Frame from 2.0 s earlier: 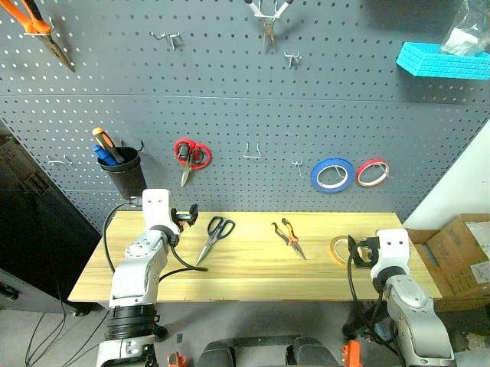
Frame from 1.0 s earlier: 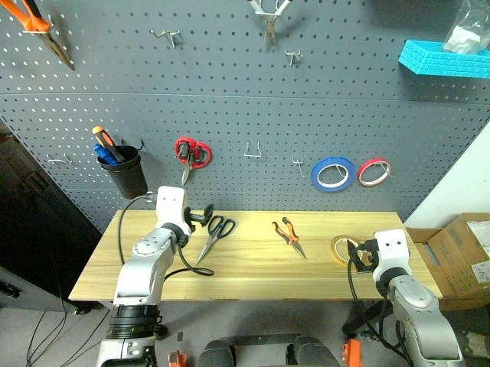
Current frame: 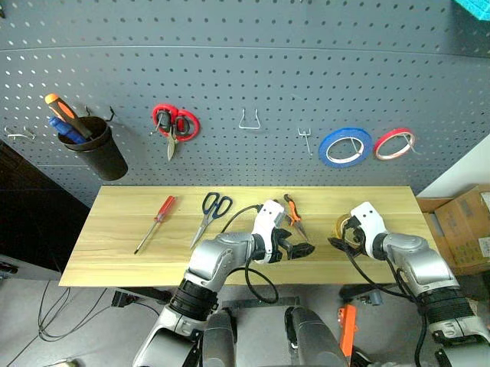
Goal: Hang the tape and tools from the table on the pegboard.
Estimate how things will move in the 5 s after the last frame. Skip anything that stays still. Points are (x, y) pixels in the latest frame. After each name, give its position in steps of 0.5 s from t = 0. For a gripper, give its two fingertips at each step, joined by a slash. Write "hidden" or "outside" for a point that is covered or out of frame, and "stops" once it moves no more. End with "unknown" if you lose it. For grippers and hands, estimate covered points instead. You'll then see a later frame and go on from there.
yellow tape roll: (350, 229) (351, 225) (351, 222) (339, 212) (331, 186) (317, 165) (308, 173) (305, 176) (302, 173) (301, 158) (312, 152)
orange and black pliers: (292, 216) (291, 212) (291, 212) (292, 219) (287, 229) (289, 232) (288, 233) (288, 233) (288, 233) (291, 219) (296, 215)
blue-handled scissors: (212, 216) (211, 211) (211, 211) (213, 218) (212, 229) (216, 232) (215, 233) (214, 233) (214, 234) (217, 218) (217, 213)
left gripper: (291, 233)/(315, 248) (298, 236)/(322, 251) (293, 233)/(317, 247) (270, 204)/(294, 216) (264, 175)/(289, 187) (252, 159)/(278, 168) (251, 161)/(277, 170) (249, 168)/(275, 176) (245, 180)/(271, 188) (230, 220)/(256, 228) (229, 214)/(256, 222)
right gripper: (328, 239)/(350, 222) (331, 237)/(349, 221) (339, 232)/(348, 227) (325, 228)/(334, 223) (313, 205)/(322, 198) (300, 185)/(308, 178) (294, 192)/(301, 185) (294, 203)/(307, 193) (296, 223)/(322, 203) (282, 236)/(303, 219) (291, 228)/(309, 215)

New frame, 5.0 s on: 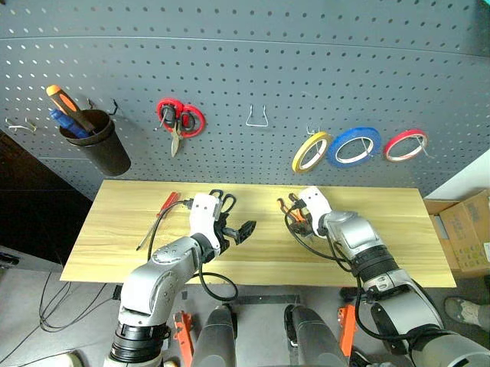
yellow tape roll: (312, 152) (311, 148) (313, 147) (318, 148) (318, 153) (315, 167) (318, 167) stops
orange and black pliers: (296, 215) (294, 212) (295, 213) (299, 219) (286, 215) (279, 109) (265, 94) (267, 91) (271, 90) (273, 118) (279, 134)
blue-handled scissors: (217, 213) (215, 210) (216, 208) (219, 207) (218, 211) (224, 219) (225, 220) stops
red-handled screwdriver: (161, 217) (159, 215) (159, 213) (161, 212) (158, 216) (173, 219) (174, 221) (175, 221) stops
left gripper: (229, 214)/(256, 222) (226, 216)/(253, 224) (225, 212)/(253, 219) (230, 203)/(256, 210) (211, 159)/(237, 169) (191, 127)/(224, 134) (195, 136)/(227, 141) (206, 151)/(235, 157) (207, 153)/(236, 159) stops
right gripper: (291, 228)/(309, 215) (290, 223)/(305, 215) (294, 222)/(303, 216) (299, 228)/(307, 222) (281, 226)/(292, 219) (271, 122)/(280, 120) (256, 103)/(266, 102) (258, 99)/(267, 99) (262, 99)/(272, 99) (265, 125)/(275, 125) (260, 148)/(285, 144)

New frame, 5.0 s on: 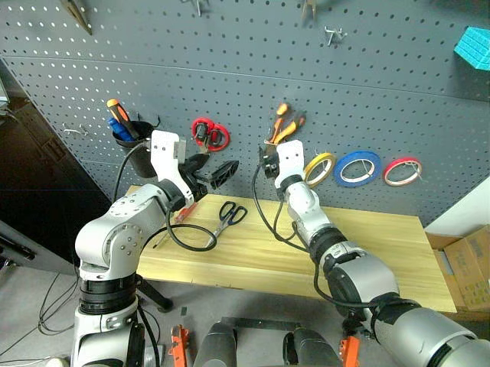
yellow tape roll: (319, 170) (317, 167) (308, 155) (305, 146) (296, 144) (295, 144) (301, 151) (307, 162) (308, 167) (305, 168) (304, 169)
orange and black pliers: (279, 134) (279, 133) (266, 118) (259, 107) (248, 107) (247, 106) (256, 114) (267, 127) (270, 134) stops
blue-handled scissors: (227, 222) (227, 222) (217, 216) (211, 209) (204, 206) (202, 207) (190, 191) (174, 157) (175, 142) (188, 146) (193, 153)
red-handled screwdriver: (178, 222) (176, 222) (163, 217) (155, 214) (148, 219) (146, 220) (154, 220) (165, 224) (170, 225) (171, 226) hidden
left gripper: (210, 154)/(239, 161) (203, 163)/(232, 171) (203, 203)/(226, 209) (202, 209)/(220, 214) (198, 213)/(205, 216) (196, 217)/(200, 219) (185, 206)/(189, 207) (171, 177)/(176, 178) (174, 163)/(180, 163) (186, 167)/(192, 168) (192, 175)/(198, 176)
right gripper: (260, 148)/(285, 144) (260, 179)/(289, 161) (261, 216)/(279, 188) (259, 229)/(270, 198) (259, 230)/(269, 199) (261, 223)/(273, 192) (255, 202)/(271, 172) (242, 175)/(263, 145) (237, 160)/(261, 130) (241, 157)/(266, 128) (240, 158)/(266, 130)

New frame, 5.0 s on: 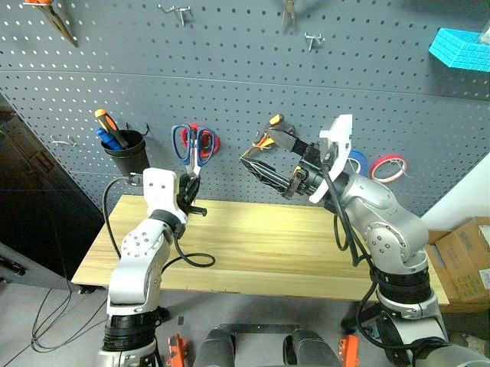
yellow tape roll: (304, 169) (304, 169) (303, 169) (302, 166) (310, 154) (305, 140) (303, 138) (306, 140) (307, 152) (309, 160) (307, 163)
orange and black pliers: (268, 137) (268, 137) (265, 137) (261, 133) (267, 116) (255, 98) (253, 95) (256, 97) (266, 114) (270, 125) (268, 129)
blue-handled scissors: (193, 153) (197, 153) (194, 158) (189, 154) (185, 138) (158, 126) (155, 124) (159, 123) (180, 132) (193, 140) (194, 144)
red-handled screwdriver: hidden hidden hidden (164, 228) (163, 216) (149, 211) (153, 214) (173, 217) (159, 158) (135, 109) (118, 101)
left gripper: (192, 175)/(198, 176) (195, 172)/(201, 173) (181, 178)/(205, 179) (162, 203)/(193, 205) (142, 215)/(168, 219) (149, 206)/(173, 213) (156, 203)/(166, 206) (178, 207)/(186, 212) (163, 150)/(170, 153) (135, 102)/(146, 104) (112, 92)/(127, 93)
right gripper: (240, 158)/(266, 130) (240, 157)/(266, 128) (244, 163)/(269, 135) (238, 200)/(262, 168) (193, 239)/(211, 208) (214, 234)/(234, 205) (217, 229)/(237, 202) (216, 221)/(235, 191) (210, 175)/(234, 148) (203, 143)/(232, 119) (208, 132)/(238, 111)

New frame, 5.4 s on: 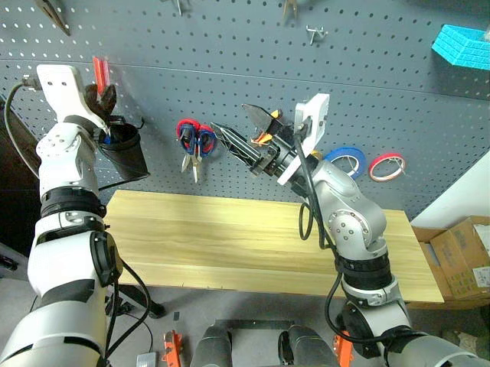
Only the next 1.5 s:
yellow tape roll: (306, 166) (301, 169) (294, 173) (290, 176)
orange and black pliers: (267, 132) (263, 137) (257, 144) (253, 148)
blue-handled scissors: (196, 148) (193, 153) (190, 160) (188, 164)
red-handled screwdriver: (105, 95) (119, 129) (121, 141) (122, 149)
left gripper: (93, 84)/(112, 85) (122, 121)/(152, 123) (168, 162)/(199, 163) (195, 186)/(227, 187)
right gripper: (211, 123)/(243, 105) (249, 150)/(281, 137) (295, 183)/(327, 176) (322, 203)/(355, 200)

